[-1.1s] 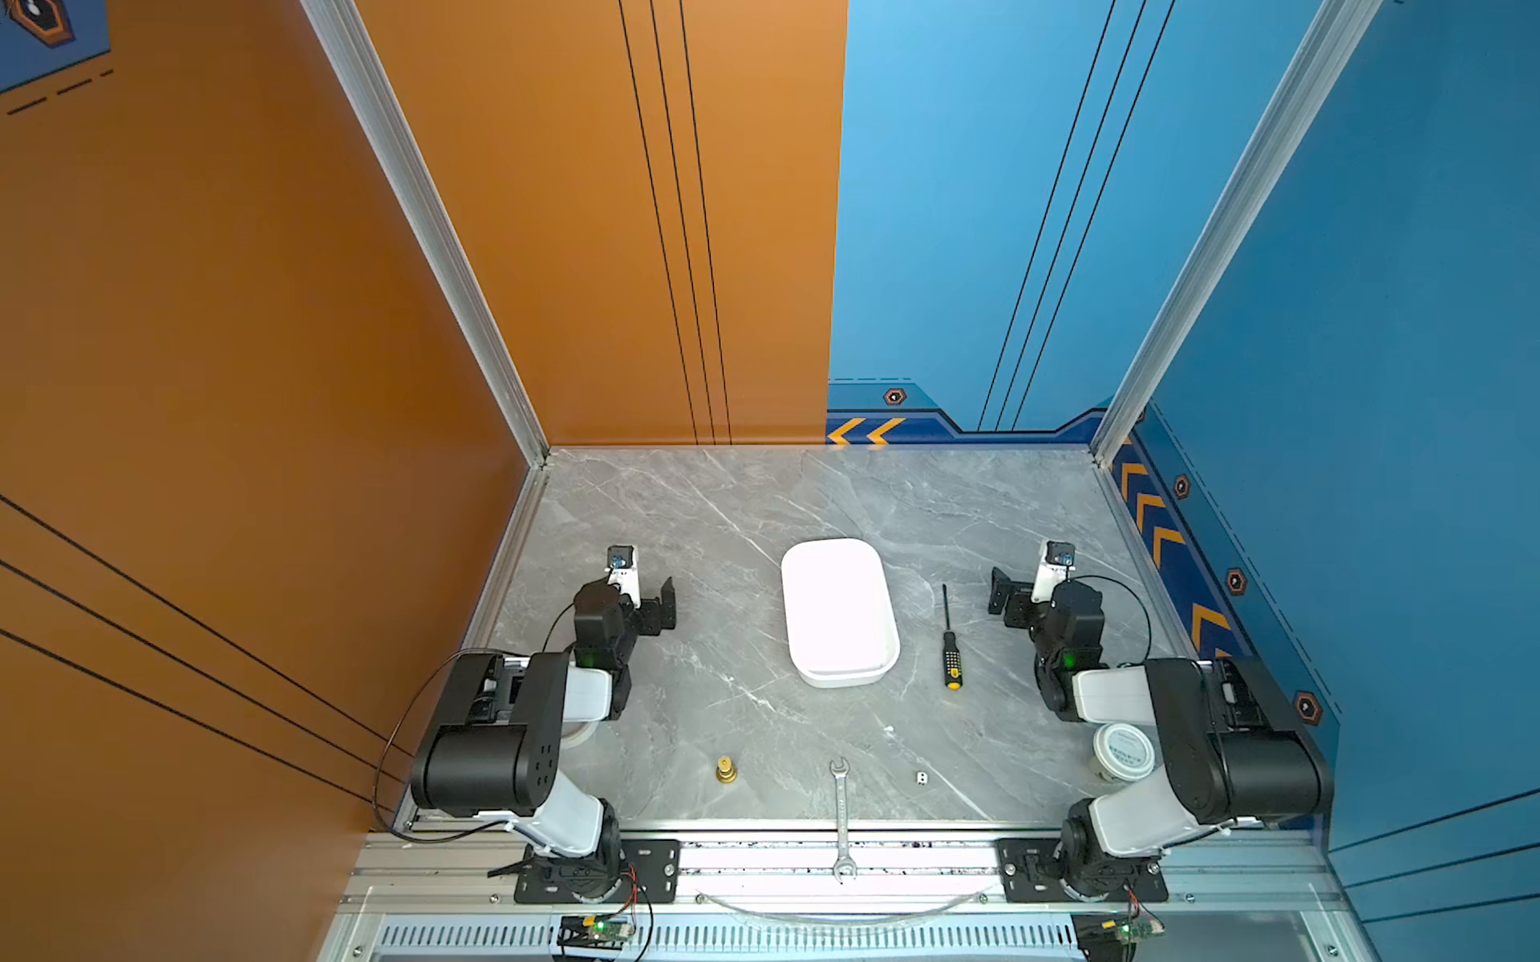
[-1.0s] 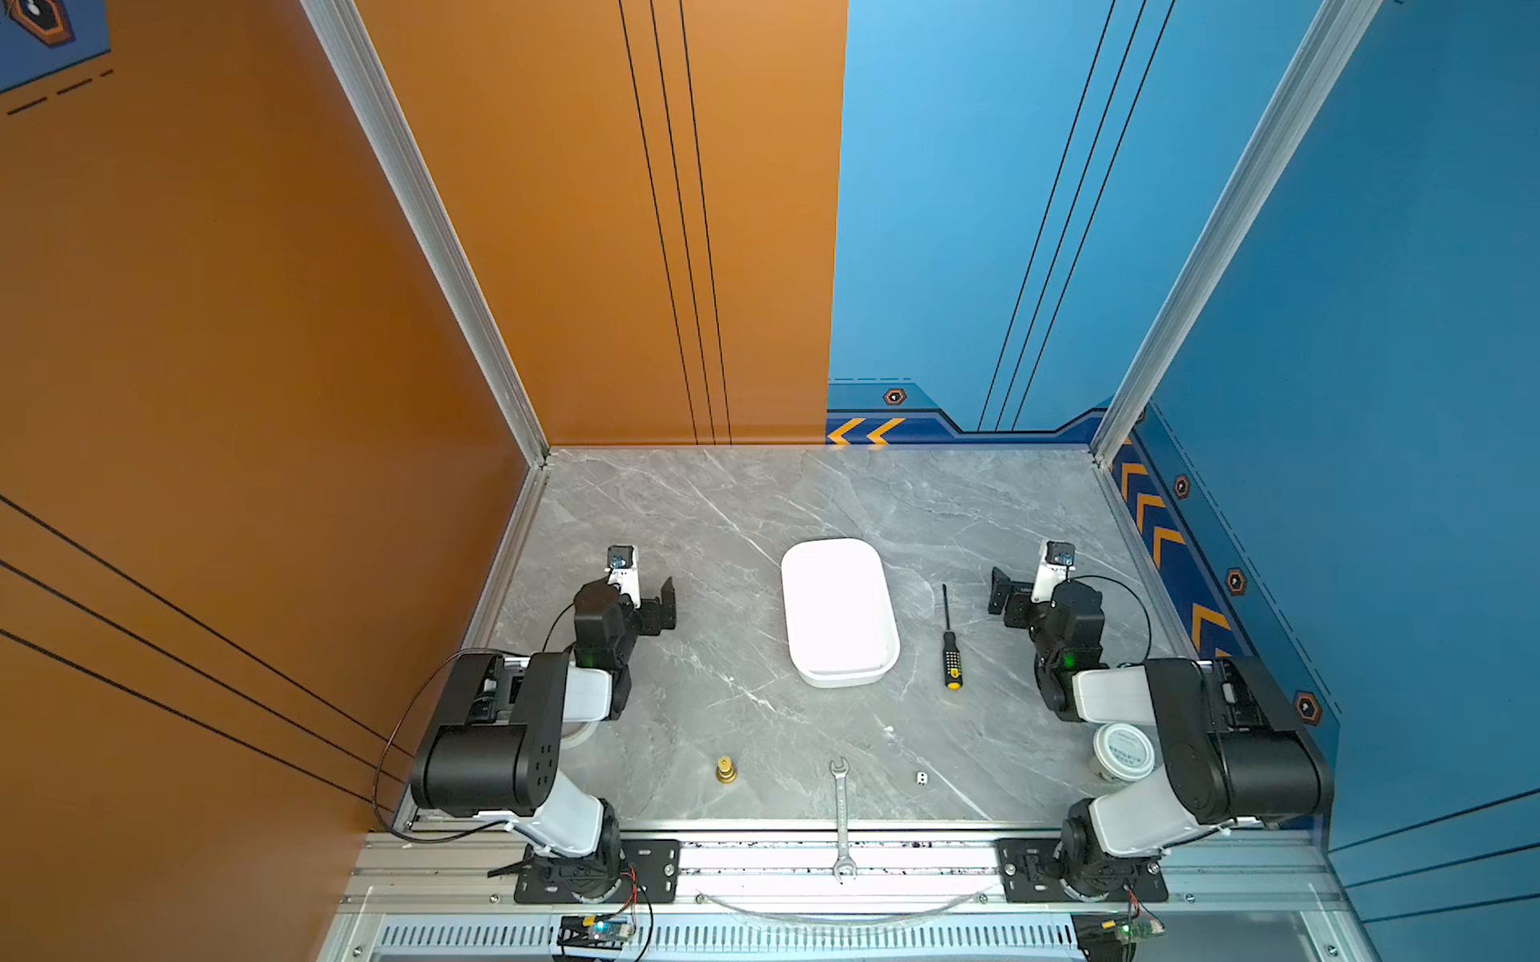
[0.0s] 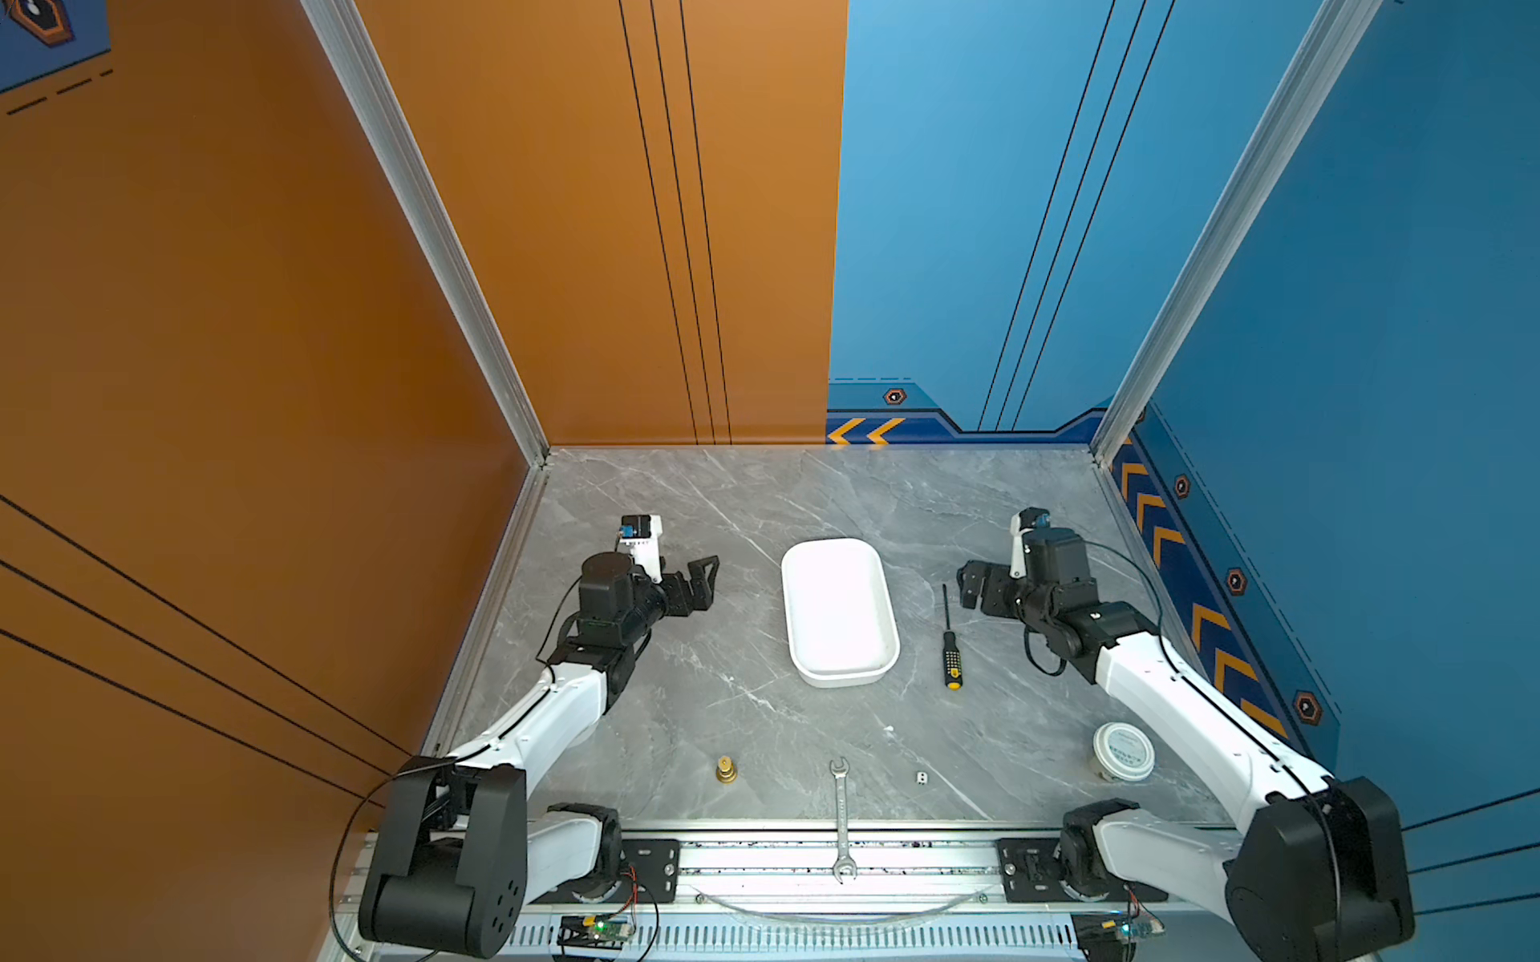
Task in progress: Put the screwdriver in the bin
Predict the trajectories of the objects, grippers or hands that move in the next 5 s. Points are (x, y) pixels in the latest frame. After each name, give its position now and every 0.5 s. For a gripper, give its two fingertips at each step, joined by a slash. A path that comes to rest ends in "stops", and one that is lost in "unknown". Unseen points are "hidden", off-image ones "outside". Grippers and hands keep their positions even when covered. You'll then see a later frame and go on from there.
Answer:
black and yellow screwdriver: (950, 645) (950, 645) (950, 645) (950, 645) (950, 645) (952, 638) (957, 604) (924, 599) (875, 610) (855, 611) (847, 619)
left gripper: (712, 594)/(717, 558) (752, 632)/(764, 601) (758, 645)/(770, 618) stops
right gripper: (962, 599)/(960, 568) (944, 664)/(939, 638) (932, 681)/(931, 659) (934, 670)/(949, 659) (938, 666)/(957, 661) (943, 658)/(959, 655) (952, 632)/(965, 625) (924, 635)/(936, 625) (878, 640)/(891, 632) (854, 635)/(869, 630) (843, 641)/(861, 636)

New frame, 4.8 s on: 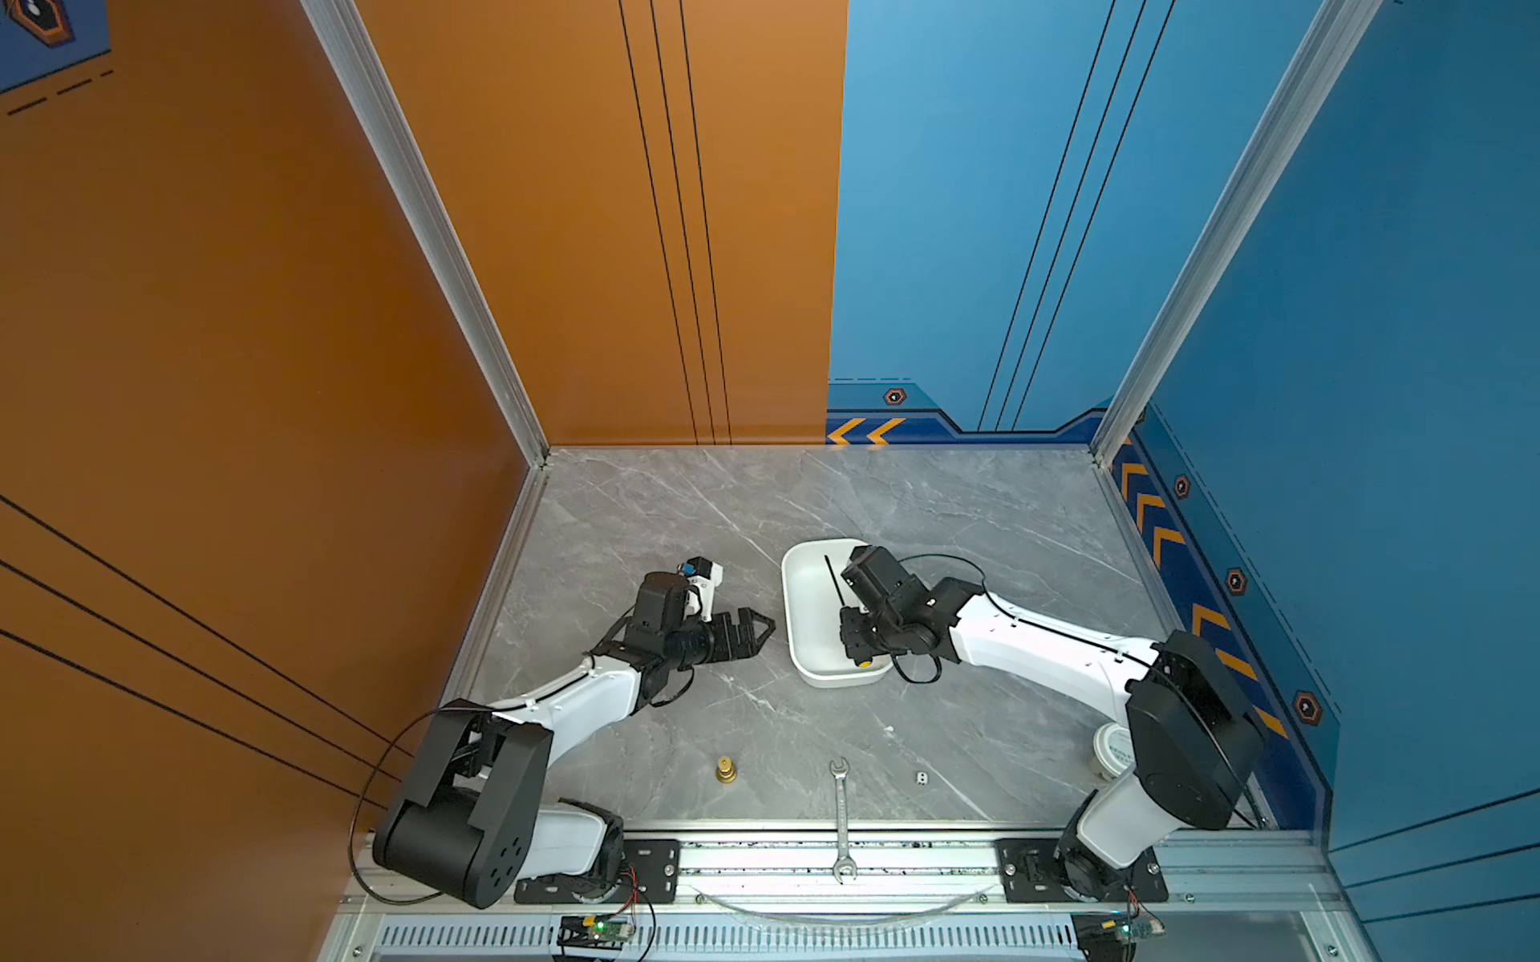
left gripper: (763, 645)/(775, 620) (763, 642)/(775, 618) (763, 642)/(775, 616) (763, 642)/(775, 616) (763, 642)/(775, 616) (763, 642)/(775, 617) (756, 636)/(768, 609) (725, 629)/(734, 596) (690, 623)/(693, 587) (677, 622)/(677, 588) (677, 611)/(676, 580)
right gripper: (845, 640)/(861, 635) (840, 644)/(859, 639) (837, 647)/(857, 642) (835, 649)/(854, 645) (833, 649)/(854, 645) (828, 646)/(859, 641) (855, 627)/(867, 610) (946, 626)/(943, 594) (1014, 638)/(1017, 600) (1015, 633)/(1024, 594) (1006, 617)/(1016, 578)

